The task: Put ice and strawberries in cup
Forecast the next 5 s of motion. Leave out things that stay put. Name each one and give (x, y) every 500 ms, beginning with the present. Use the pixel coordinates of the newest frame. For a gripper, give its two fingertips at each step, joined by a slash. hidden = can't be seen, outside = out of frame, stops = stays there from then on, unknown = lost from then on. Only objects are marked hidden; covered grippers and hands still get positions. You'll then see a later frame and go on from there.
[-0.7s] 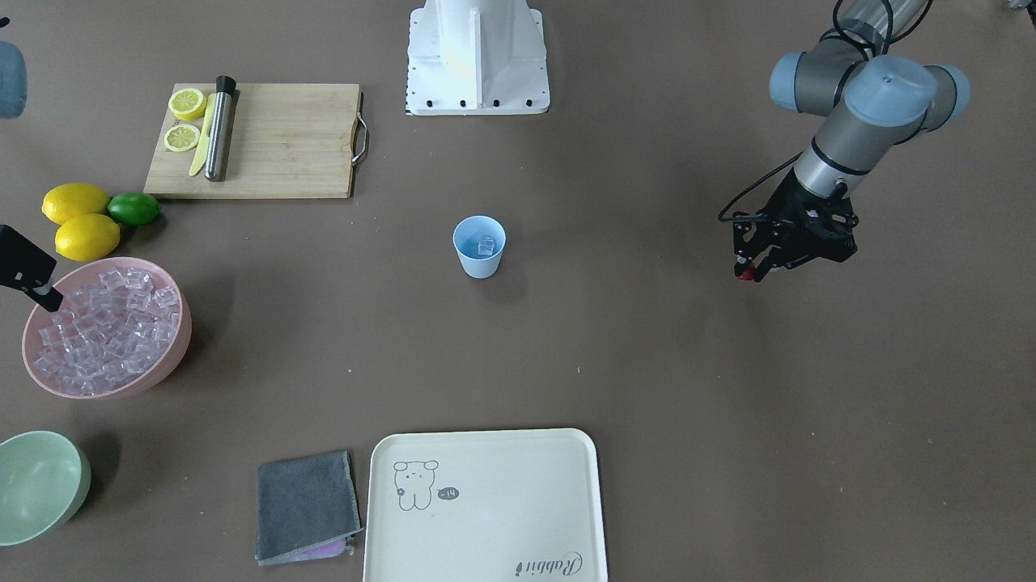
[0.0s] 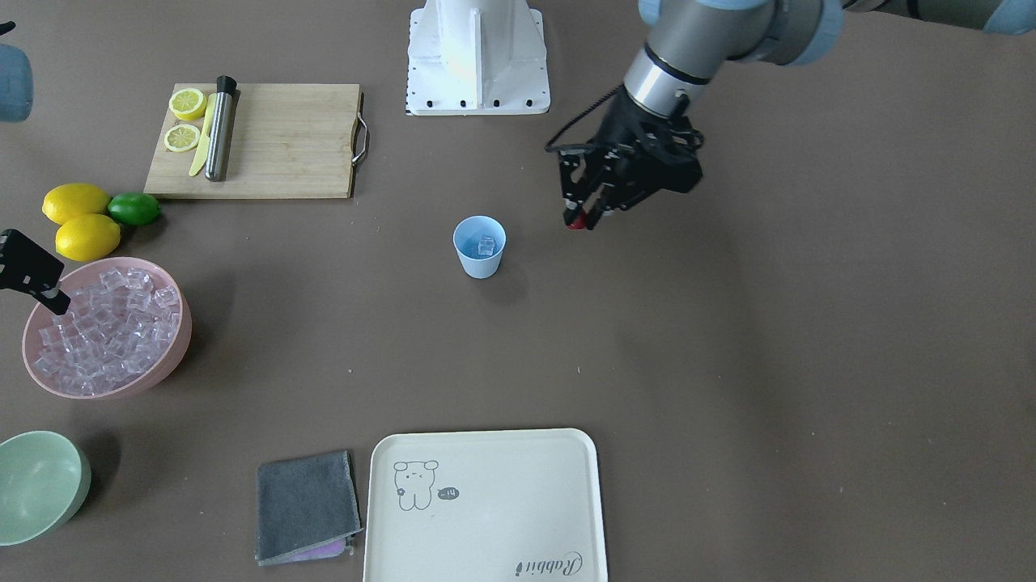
red strawberry: (578, 222) (501, 203) (473, 203) (476, 214) (477, 227) (476, 240) (474, 252) stops
robot's left gripper: (588, 229)/(571, 225) (481, 195)/(464, 191) (476, 213)/(459, 210) (481, 224)/(464, 221) (484, 232)/(466, 229) (505, 242)/(449, 232) (582, 292)/(518, 273) (857, 357)/(780, 332) outside outside outside
robot's right gripper: (63, 310)/outside (67, 310)/outside (69, 306)/outside (73, 304)/outside (84, 303)/(5, 315) (87, 303)/(9, 315) (76, 305)/outside outside outside outside outside

